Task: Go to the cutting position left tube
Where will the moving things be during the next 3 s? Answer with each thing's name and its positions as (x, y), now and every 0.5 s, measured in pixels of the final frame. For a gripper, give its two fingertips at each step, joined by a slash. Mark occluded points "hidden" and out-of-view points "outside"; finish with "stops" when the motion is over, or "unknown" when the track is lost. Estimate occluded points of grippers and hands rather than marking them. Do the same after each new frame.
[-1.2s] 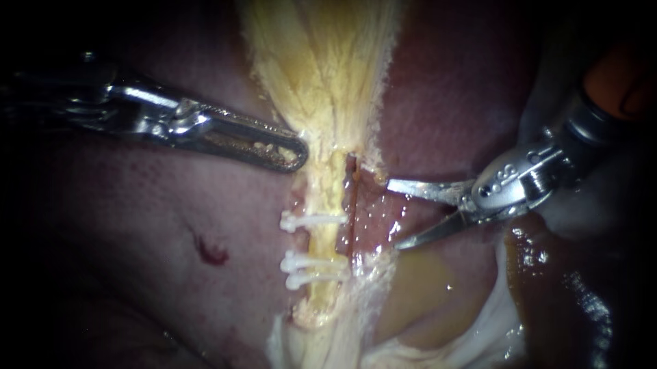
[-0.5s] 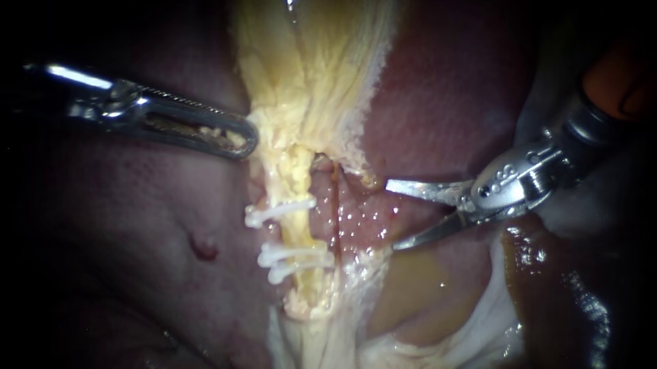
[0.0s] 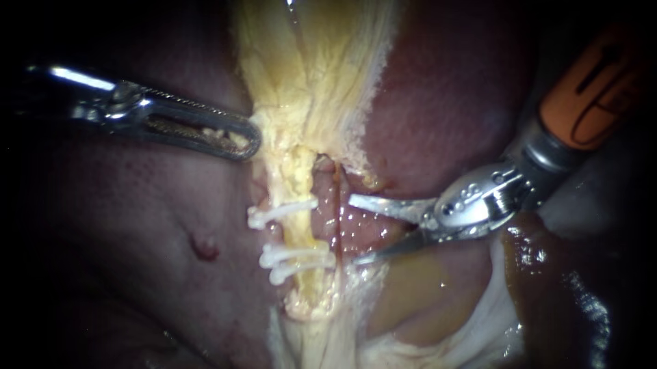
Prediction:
yellow tube with white clips: (300, 231) (300, 231) (301, 232) (299, 232) (290, 232) (287, 233) (284, 234)
right gripper: (350, 200)/(354, 260) (331, 203)/(329, 258) (315, 208)/(307, 259) (303, 220)/(291, 270) (279, 228)/(263, 278) (255, 232)/(249, 285) (231, 236)/(235, 292)

